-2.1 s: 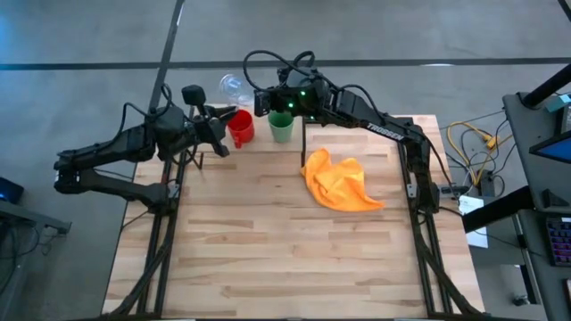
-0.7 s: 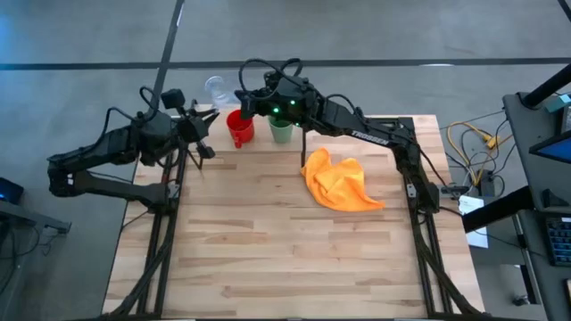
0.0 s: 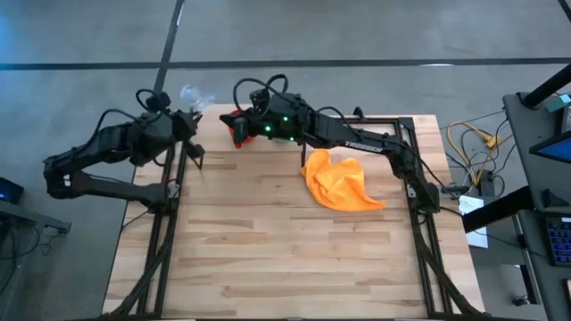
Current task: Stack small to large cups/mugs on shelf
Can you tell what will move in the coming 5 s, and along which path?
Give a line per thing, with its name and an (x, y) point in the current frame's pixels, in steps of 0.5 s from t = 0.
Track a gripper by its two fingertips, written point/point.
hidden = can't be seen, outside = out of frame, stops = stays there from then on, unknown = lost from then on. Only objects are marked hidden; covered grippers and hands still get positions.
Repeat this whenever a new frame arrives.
clear plastic cup: (195, 99) (192, 109) (188, 119) (193, 124) (197, 126) (198, 127) (200, 129) stops
robot's left gripper: (200, 112)/(200, 112) (196, 118)/(196, 118) (192, 128)/(192, 128) (196, 133)/(196, 133) (201, 139)/(201, 139) (205, 142)/(205, 143) (204, 142)/(204, 142) (211, 141)/(211, 141) (209, 139)/(210, 139) (212, 140)/(215, 142) (207, 130)/(210, 132)
robot's right gripper: (221, 117)/(222, 116) (215, 142)/(215, 141) (216, 160)/(216, 159) (219, 168)/(220, 167) (219, 169)/(220, 168) (222, 174)/(223, 173) (262, 187)/(263, 186) (265, 188)/(265, 187) (267, 187)/(267, 185) (267, 185)/(267, 183) (273, 186)/(274, 185)

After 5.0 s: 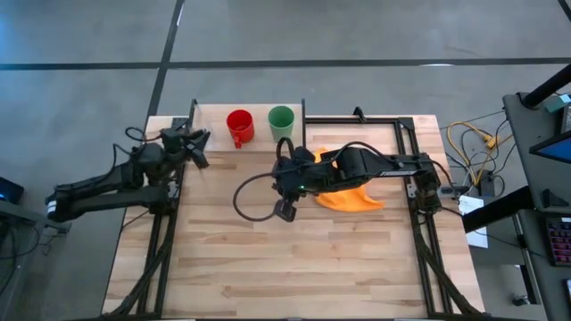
robot's left gripper: (207, 130)/(210, 132) (214, 137)/(215, 137) (225, 135)/(225, 135) (226, 135)/(226, 135) (226, 136)/(228, 137) (224, 135)/(227, 136) (225, 135)/(227, 137) (226, 139)/(228, 141) (231, 148)/(232, 150) (217, 147)/(217, 150) (178, 143)/(177, 146)

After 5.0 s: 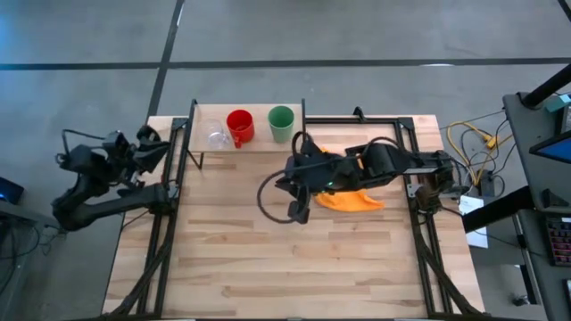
robot's left gripper: (178, 143)/(177, 146) (177, 148)/(177, 151) (183, 148)/(184, 152) (180, 142)/(180, 145) (180, 141)/(180, 144) (180, 141)/(181, 144) (180, 141)/(181, 144) (181, 140)/(182, 143) (196, 146)/(196, 149) (205, 151)/(206, 154) (208, 153)/(208, 156)
robot's right gripper: (276, 184)/(276, 183) (293, 181)/(293, 179) (306, 178)/(307, 177) (346, 155)/(346, 153) (390, 135)/(391, 134) (355, 172)/(355, 170) (357, 168)/(356, 167) (340, 153)/(340, 152) (349, 157)/(349, 156) (359, 164)/(359, 163) (356, 170)/(356, 169)

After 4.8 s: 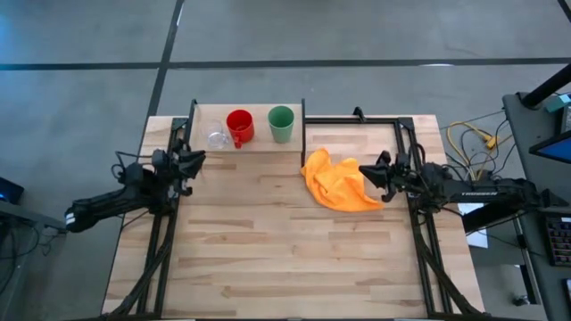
robot's left gripper: (207, 153)/(207, 156) (210, 155)/(211, 158) (218, 160)/(219, 163) stops
robot's right gripper: (358, 167)/(358, 167) (354, 171)/(354, 171) (354, 174)/(354, 173) (354, 181)/(354, 181) (353, 187)/(353, 187) (354, 195)/(354, 194) (363, 198)/(363, 198) (377, 186)/(377, 185) (392, 171)/(392, 170) (384, 172)/(384, 170) (367, 182)/(367, 180)

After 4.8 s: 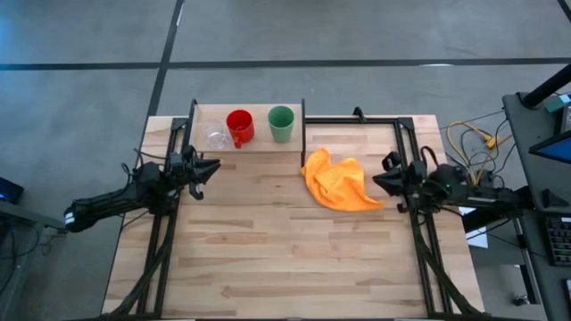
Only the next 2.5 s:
robot's right gripper: (372, 178)/(372, 177) (363, 186)/(363, 184) stops

